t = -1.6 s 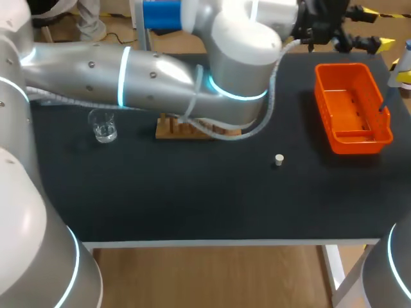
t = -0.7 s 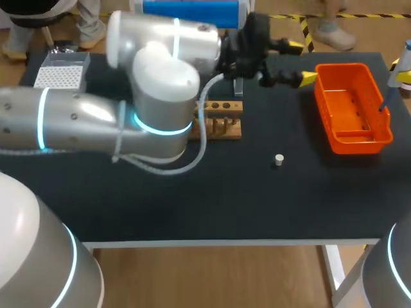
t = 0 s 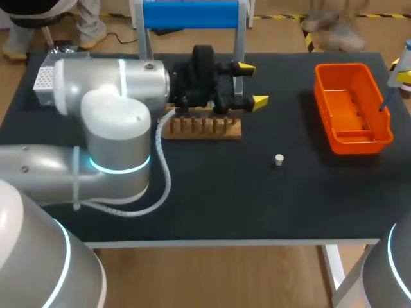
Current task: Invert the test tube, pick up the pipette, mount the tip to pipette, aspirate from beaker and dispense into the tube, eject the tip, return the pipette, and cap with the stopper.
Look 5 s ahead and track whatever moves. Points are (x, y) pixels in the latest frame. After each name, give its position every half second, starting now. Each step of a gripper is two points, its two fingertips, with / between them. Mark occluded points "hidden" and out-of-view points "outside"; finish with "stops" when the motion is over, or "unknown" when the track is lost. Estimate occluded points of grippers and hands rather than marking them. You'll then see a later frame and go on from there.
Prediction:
white and blue pipette: (400, 71) (400, 71) (398, 71) (392, 69) (379, 70) (337, 84) (297, 97) (266, 98) (249, 92) (241, 86) (236, 83)
robot's left gripper: (256, 71)/(268, 97) (240, 67)/(251, 92) stops
robot's right gripper: (395, 76)/(389, 69) (395, 76)/(389, 69) (395, 76)/(390, 69) (395, 76)/(390, 69) (369, 80)/(364, 73) (325, 98)/(320, 90) (284, 111)/(280, 103) (252, 112)/(249, 104) (237, 104)/(235, 96) (230, 98)/(228, 91) (222, 95)/(220, 88)

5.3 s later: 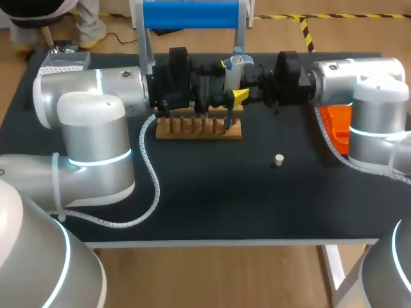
white and blue pipette: (234, 82) (234, 86) (236, 88) (236, 89) (236, 89) (236, 89) (236, 89) (236, 89) (216, 84) (190, 69) (163, 53)
robot's left gripper: (239, 69)/(249, 90) (241, 73)/(244, 80) (243, 75)/(246, 83) (242, 76)/(246, 83) (242, 76)/(246, 83) (242, 76)/(246, 83) (242, 76)/(246, 83) (242, 76)/(246, 83) (226, 70)/(230, 77) (182, 56)/(187, 62) (152, 40)/(157, 45)
robot's right gripper: (222, 94)/(220, 87) (221, 97)/(219, 89) (230, 100)/(226, 81) (276, 99)/(266, 73) (283, 77)/(280, 54) (251, 46)/(254, 25) (233, 35)/(237, 15) stops

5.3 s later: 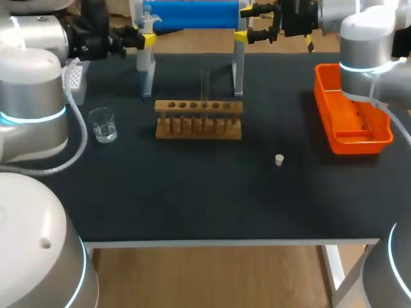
white and blue pipette: (146, 44) (148, 31) (153, 23) (155, 20) (157, 19) (159, 17) (160, 16) (161, 14) (161, 14) hidden hidden
robot's left gripper: (149, 32)/(154, 36) (150, 20)/(157, 24) (154, 11)/(161, 14) (155, 9)/(163, 11) (156, 6)/(164, 8) (157, 7)/(165, 8) (157, 9)/(165, 10) (158, 11)/(166, 12) (157, 13)/(165, 14) (157, 11)/(165, 12) (159, 9)/(167, 10)

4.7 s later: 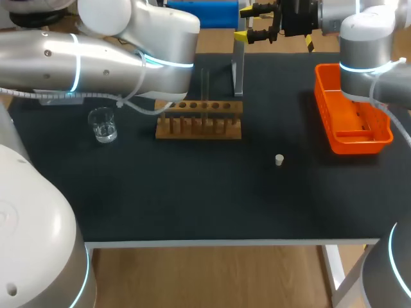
robot's left gripper: (158, 9)/(166, 10) (160, 10)/(168, 12) (160, 13)/(168, 14) (152, 13)/(179, 15) (159, 8)/(189, 13) (171, 21)/(199, 34) (174, 45)/(192, 65) (180, 52)/(190, 72) (195, 63)/(200, 82) (202, 69)/(209, 90) (208, 71)/(215, 92)

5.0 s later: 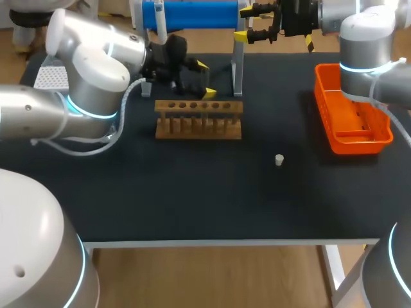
robot's left gripper: (208, 71)/(215, 92) (211, 72)/(217, 93) (211, 74)/(217, 95) (210, 74)/(217, 95) (211, 76)/(218, 96) (211, 76)/(217, 96) (211, 76)/(217, 98) stops
robot's right gripper: (233, 35)/(237, 15) (233, 35)/(237, 15) (233, 35)/(237, 15) (233, 35)/(237, 15) (233, 35)/(237, 15) (233, 35)/(237, 15) (233, 35)/(237, 15) (233, 35)/(237, 15) (233, 35)/(237, 15) (233, 35)/(237, 15) (261, 51)/(264, 29)

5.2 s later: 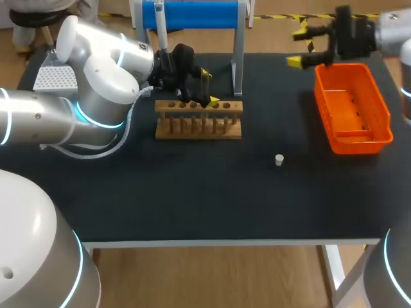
robot's right gripper: (285, 60)/(289, 39) (323, 102)/(330, 81) (320, 119)/(329, 97) (317, 129)/(326, 106) (307, 148)/(317, 126) (291, 161)/(302, 140) (277, 166)/(290, 146) (272, 165)/(285, 147) (270, 165)/(282, 150) (268, 163)/(280, 149) (268, 163)/(278, 151)

